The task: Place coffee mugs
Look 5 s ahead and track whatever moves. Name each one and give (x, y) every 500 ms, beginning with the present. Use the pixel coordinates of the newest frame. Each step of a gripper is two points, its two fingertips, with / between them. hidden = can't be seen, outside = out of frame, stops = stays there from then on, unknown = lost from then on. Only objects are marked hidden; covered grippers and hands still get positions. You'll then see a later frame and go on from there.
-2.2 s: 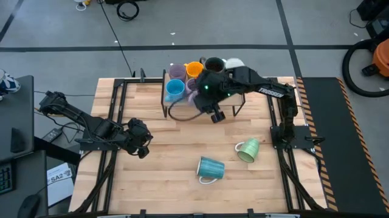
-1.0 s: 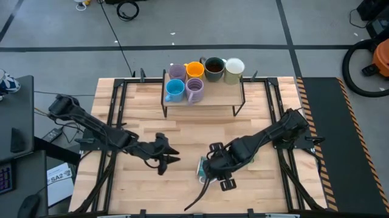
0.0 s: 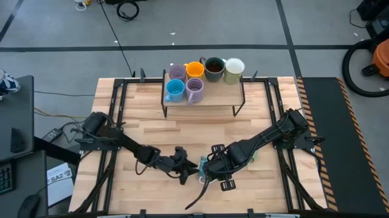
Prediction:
teal mug with white handle: (210, 170) (210, 168) (208, 165) (196, 162) (176, 166) (161, 167) (158, 161) (157, 159) (160, 160) stops
robot's left gripper: (197, 167)/(199, 171) (206, 172)/(207, 177) (206, 173)/(206, 174) (190, 167)/(190, 168) (169, 170)/(169, 171) (158, 166)/(158, 167) (159, 162)/(160, 163) (160, 163)/(160, 165) (165, 164)/(166, 167) (167, 164)/(170, 170) (168, 163)/(169, 170)
robot's right gripper: (219, 175)/(217, 168) (217, 176)/(215, 169) (218, 179)/(216, 172) (217, 180)/(215, 173) (207, 181)/(204, 174) (203, 177)/(201, 170) stops

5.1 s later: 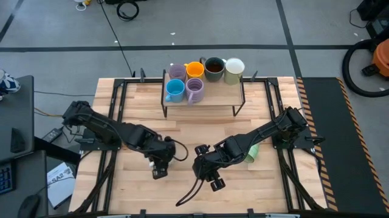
teal mug with white handle: (162, 160) (164, 160) (166, 160) (168, 160) (173, 161) (174, 162) (174, 162) (174, 162) (174, 162) (176, 160) (182, 156)
robot's left gripper: (166, 160)/(167, 168) (150, 142)/(152, 149) (152, 144)/(155, 150) (161, 158)/(163, 164) (159, 159)/(161, 165) (154, 156)/(156, 162) (152, 154)/(154, 161) (153, 154)/(155, 160) (153, 153)/(155, 160) (155, 150)/(157, 157) (157, 150)/(159, 157)
robot's right gripper: (202, 178)/(199, 171) (199, 179)/(196, 172) (188, 175)/(186, 167) (188, 175)/(185, 167) (185, 174)/(184, 166) (181, 172)/(180, 164) (181, 168)/(180, 161) (180, 169)/(179, 162) (181, 168)/(180, 162) stops

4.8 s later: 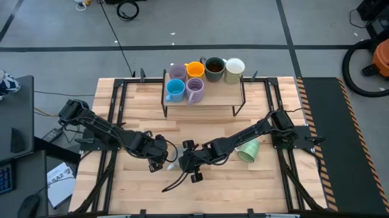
teal mug with white handle: (179, 159) (187, 153) (195, 147) (202, 136) (209, 115) (215, 95) (216, 90) (216, 88) (215, 88) stops
robot's left gripper: (157, 150)/(159, 157) (157, 150)/(159, 157) (159, 149)/(161, 156) (171, 147)/(172, 154) (174, 140)/(176, 146) (175, 133)/(177, 140) stops
robot's right gripper: (182, 167)/(181, 161) (184, 164)/(183, 161) (195, 162)/(194, 160) (208, 144)/(207, 143) (217, 115)/(216, 113) (221, 100)/(220, 99) (222, 99)/(221, 98) (222, 98)/(221, 97) (221, 97)/(219, 95) (220, 98)/(217, 95) (219, 95)/(216, 91)

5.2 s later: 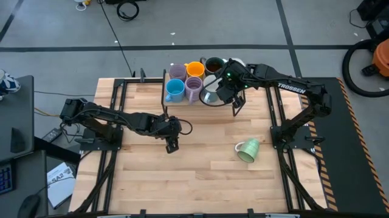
robot's right gripper: (219, 95)/(216, 91) (217, 94)/(215, 90) (217, 95)/(214, 88) (215, 94)/(212, 87) (215, 103)/(214, 95) (227, 138)/(227, 130) (240, 151)/(242, 145) (248, 153)/(250, 147) (247, 153)/(250, 147) (248, 153)/(251, 147) (245, 152)/(248, 146)

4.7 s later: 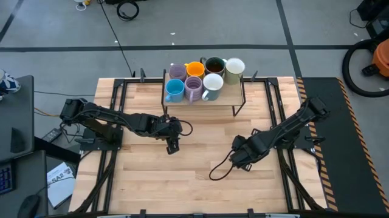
robot's right gripper: (247, 154)/(250, 147) (244, 152)/(247, 146) (242, 152)/(245, 146) (242, 151)/(244, 145) (243, 153)/(245, 147) (245, 152)/(247, 146) (247, 150)/(249, 144) (251, 146)/(252, 143) (257, 144)/(257, 143) (245, 152)/(245, 152) (218, 168)/(218, 167)

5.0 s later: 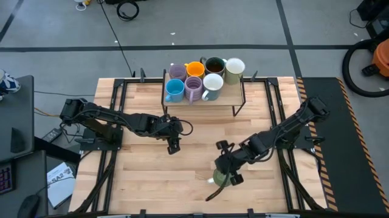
light green mug with white handle: (222, 176) (222, 170) (221, 164) (218, 160) (215, 155) (213, 152) (216, 152) (216, 151) (216, 151) (216, 151) hidden
robot's right gripper: (218, 168)/(218, 167) (217, 163)/(216, 162) (216, 160)/(215, 159) (215, 158)/(214, 156) (215, 156)/(212, 152) (214, 152)/(211, 149) (213, 156)/(210, 152) (212, 165)/(211, 158) (209, 162)/(210, 153) (210, 166)/(211, 157) (210, 166)/(211, 159)

